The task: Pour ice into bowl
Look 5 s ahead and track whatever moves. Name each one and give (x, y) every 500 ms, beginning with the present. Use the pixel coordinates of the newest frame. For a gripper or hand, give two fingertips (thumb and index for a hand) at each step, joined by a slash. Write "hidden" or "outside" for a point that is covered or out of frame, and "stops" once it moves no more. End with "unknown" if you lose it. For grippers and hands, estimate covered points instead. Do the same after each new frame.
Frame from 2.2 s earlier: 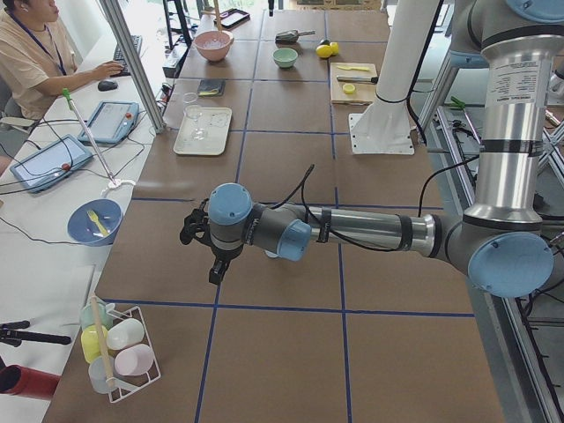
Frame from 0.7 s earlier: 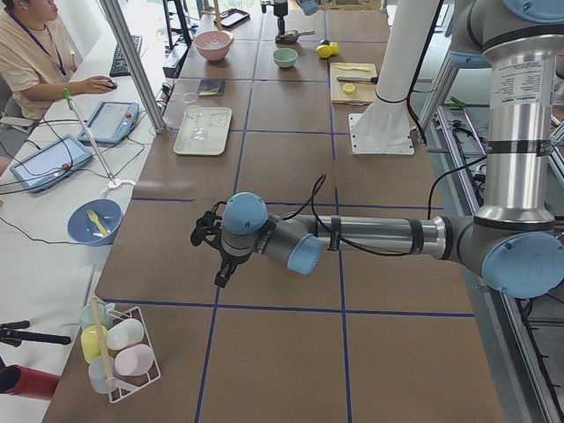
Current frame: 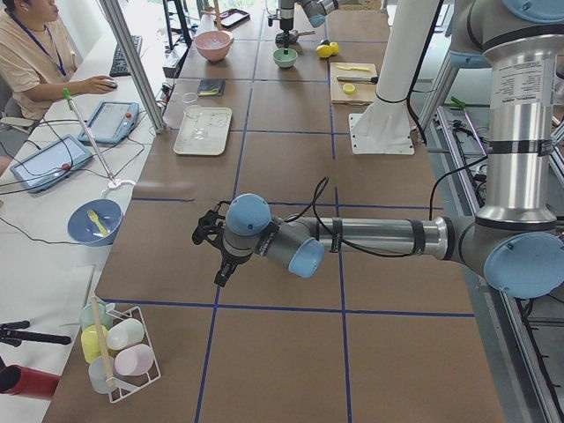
green bowl: (285, 57) (285, 58) (284, 72) (282, 98) (280, 124) (279, 135) (277, 140) stops
person's hand: (108, 79)/(118, 84) (108, 79)/(117, 84) (109, 76)/(118, 80) (111, 71)/(120, 74) (112, 65)/(121, 67) (113, 64)/(122, 66) (111, 63)/(120, 64) (112, 59)/(120, 59) (114, 53)/(121, 53) stops
robot's left gripper: (223, 279)/(239, 252) (223, 279)/(239, 252) (224, 279)/(240, 252) (223, 276)/(239, 250) (221, 262)/(241, 239) (222, 245)/(242, 224) (232, 240)/(247, 217) (260, 239)/(269, 214) (273, 247)/(277, 221) (282, 250)/(285, 225) (289, 252)/(291, 228)
robot's right gripper: (287, 54)/(286, 48) (285, 57)/(285, 53) (281, 56)/(281, 56) (279, 86)/(279, 86) (286, 122)/(286, 122) (284, 133)/(285, 132) (279, 135)/(283, 131) (270, 122)/(280, 117) (265, 117)/(274, 113) (258, 110)/(267, 107) (254, 103)/(263, 101)

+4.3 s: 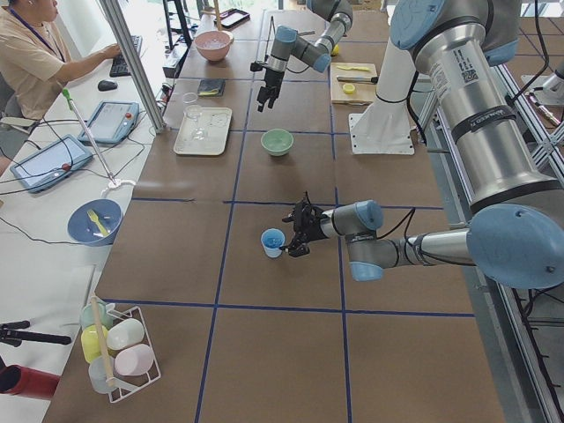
light blue cup: (273, 243) (273, 243) (273, 243) (273, 243) (273, 243) (272, 243) (270, 232) (268, 211) (266, 189) (266, 171) (268, 156)
person's hand: (115, 48)/(123, 49) (115, 51)/(123, 53) (115, 54)/(123, 56) (94, 45)/(100, 44) (65, 30)/(68, 25) (54, 25)/(56, 17) stops
robot's left gripper: (280, 248)/(283, 222) (288, 252)/(290, 227) (287, 251)/(288, 228) (281, 253)/(283, 231) (274, 256)/(275, 234) (268, 256)/(268, 234) (264, 259)/(264, 238) (261, 254)/(262, 238) (255, 207)/(259, 195) (256, 172)/(262, 164) (258, 150)/(264, 149)
robot's right gripper: (260, 112)/(269, 109) (255, 105)/(264, 103) (253, 101)/(262, 99) (252, 99)/(262, 98) (253, 98)/(262, 97) (253, 98)/(262, 96) (253, 98)/(262, 96) (252, 97)/(261, 95) (251, 94)/(261, 93) (251, 82)/(261, 81) (251, 76)/(261, 75)

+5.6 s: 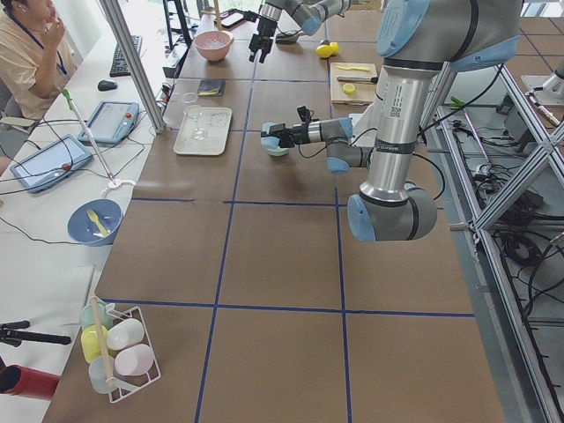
light blue cup: (271, 137) (271, 135) (272, 132) (273, 129) (272, 126) (271, 129) (271, 143) (272, 157) (274, 181) (272, 196) (267, 205)
person's hand: (55, 25)/(56, 17) (55, 25)/(56, 17) (55, 25)/(56, 17) (55, 25)/(56, 17) (55, 25)/(56, 17) (58, 27)/(60, 21) (66, 35)/(70, 33) (75, 44)/(82, 46) (100, 69)/(108, 72) (109, 78)/(119, 83) (109, 78)/(118, 83)
robot's left gripper: (261, 135)/(266, 144) (262, 129)/(265, 143) (264, 126)/(266, 143) (265, 125)/(267, 141) (264, 119)/(267, 132) (263, 124)/(266, 133) (262, 138)/(266, 146) (262, 157)/(266, 161) (264, 181)/(269, 177) (266, 211)/(270, 200) (259, 227)/(262, 215)

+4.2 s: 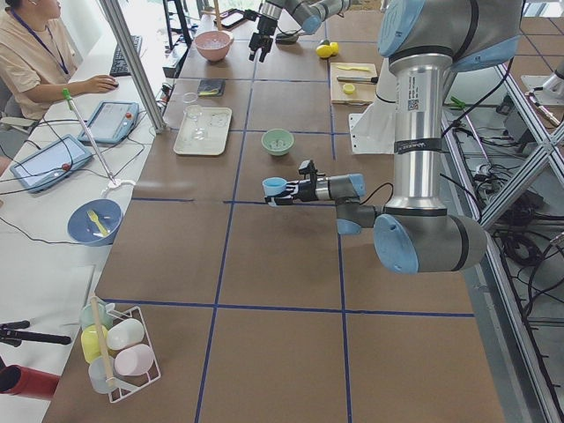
light blue cup: (275, 190) (270, 199) (265, 209) (261, 218) (260, 229) (258, 234) (259, 235) (259, 236) (259, 238) (261, 241) (263, 245)
robot's left gripper: (265, 196)/(270, 189) (263, 217)/(267, 205) (256, 229)/(258, 217) (253, 230)/(255, 217) (253, 243)/(254, 229) (251, 247)/(251, 231) (251, 248)/(250, 232) (252, 250)/(251, 234) (252, 252)/(252, 235) (254, 252)/(254, 232) (260, 257)/(262, 237)

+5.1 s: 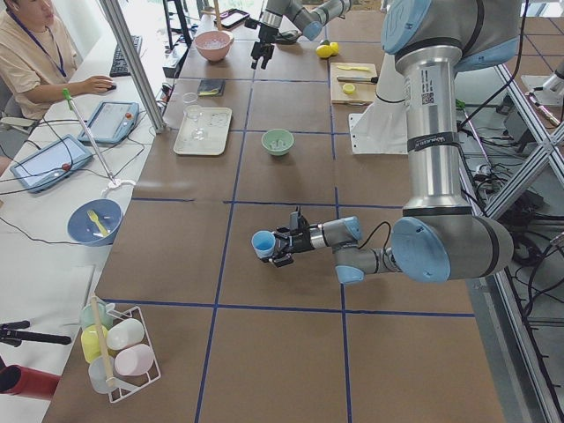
green bowl: (277, 142) (277, 142) (277, 142) (277, 142) (277, 142) (277, 142) (277, 142) (274, 131) (270, 113) (276, 90) (283, 67)
robot's left gripper: (261, 259)/(264, 239) (275, 262)/(283, 243) (293, 261)/(306, 245) (283, 274)/(302, 260) (245, 276)/(264, 257) (222, 267)/(239, 245) stops
robot's right gripper: (254, 70)/(263, 70) (254, 69)/(263, 69) (253, 69)/(262, 69) (259, 75)/(267, 75) (271, 107)/(278, 103) (278, 131)/(285, 125) (278, 139)/(283, 134) (279, 139)/(279, 138) (275, 115)/(276, 115) (273, 85)/(274, 84) (283, 61)/(283, 61)

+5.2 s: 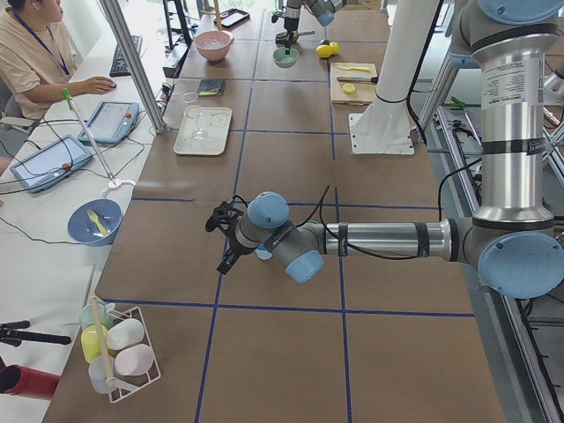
robot's left gripper: (222, 267)/(239, 244) (222, 267)/(239, 244) (222, 266)/(239, 243) (219, 267)/(235, 244) (220, 264)/(234, 240) (229, 272)/(243, 245) (237, 295)/(249, 264) (240, 296)/(252, 264) (245, 293)/(257, 262) (266, 313)/(273, 280) (266, 310)/(273, 278)
robot's right gripper: (287, 55)/(287, 55) (288, 57)/(288, 57) (285, 59)/(286, 58) (280, 46)/(284, 41) (274, 20)/(276, 14) (273, 10)/(272, 3) (275, 9)/(274, 2) stops

